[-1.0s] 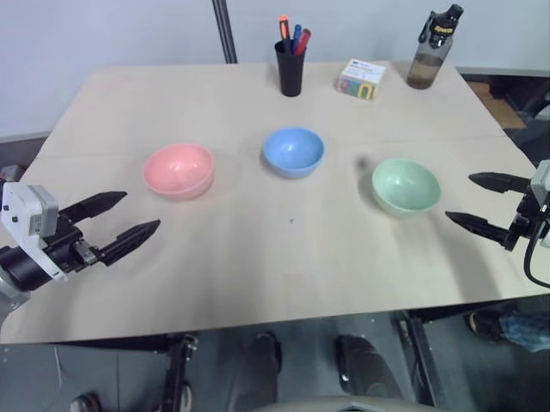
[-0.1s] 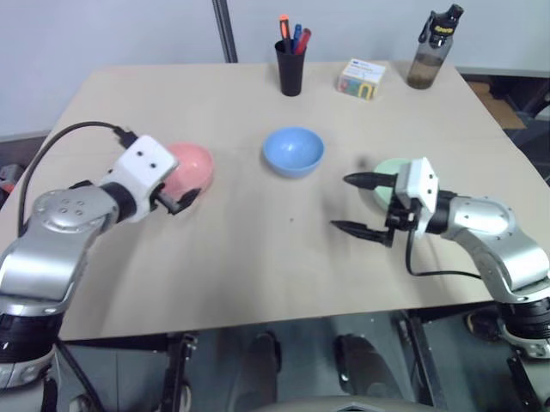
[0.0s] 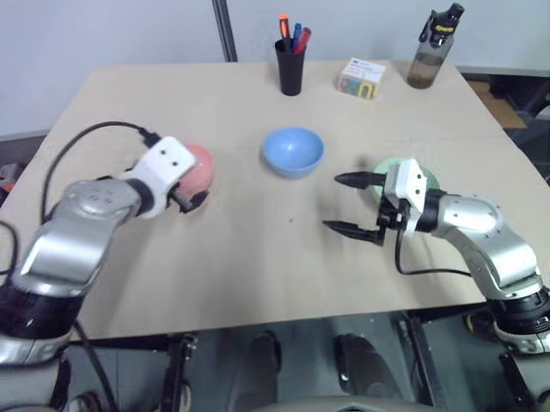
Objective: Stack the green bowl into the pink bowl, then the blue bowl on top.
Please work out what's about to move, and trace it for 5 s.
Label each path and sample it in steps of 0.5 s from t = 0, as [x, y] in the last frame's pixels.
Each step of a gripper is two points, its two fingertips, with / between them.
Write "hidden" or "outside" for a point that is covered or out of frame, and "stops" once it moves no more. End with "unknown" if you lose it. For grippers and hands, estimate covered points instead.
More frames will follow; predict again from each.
pink bowl: [179, 171] [181, 170] [277, 208] [295, 212] [295, 212] [295, 212] [295, 212] [294, 212] [288, 214] stops
green bowl: [406, 187] [406, 187] [406, 187] [406, 187] [401, 185] [359, 194] [317, 203] [291, 209] [287, 210] stops
blue bowl: [293, 152] [293, 152] [293, 152] [293, 152] [293, 152] [293, 152] [293, 152] [293, 151] [292, 147] [297, 139] [296, 163]
left gripper: [178, 167]/[209, 192] [196, 174]/[215, 188] [284, 233]/[289, 239] [303, 203]/[308, 245] [259, 182]/[274, 227] [243, 185]/[261, 227] [227, 187]/[248, 227] [213, 190]/[237, 227] [197, 193]/[225, 231] [187, 196]/[220, 233] [188, 201]/[220, 238]
right gripper: [334, 178]/[322, 222] [331, 182]/[320, 227] [360, 180]/[345, 221] [382, 176]/[361, 212] [379, 195]/[369, 207] [348, 175]/[338, 201] [317, 156]/[307, 194] [316, 119]/[307, 164] [309, 146]/[301, 169] [308, 163]/[302, 170] [332, 167]/[324, 187]

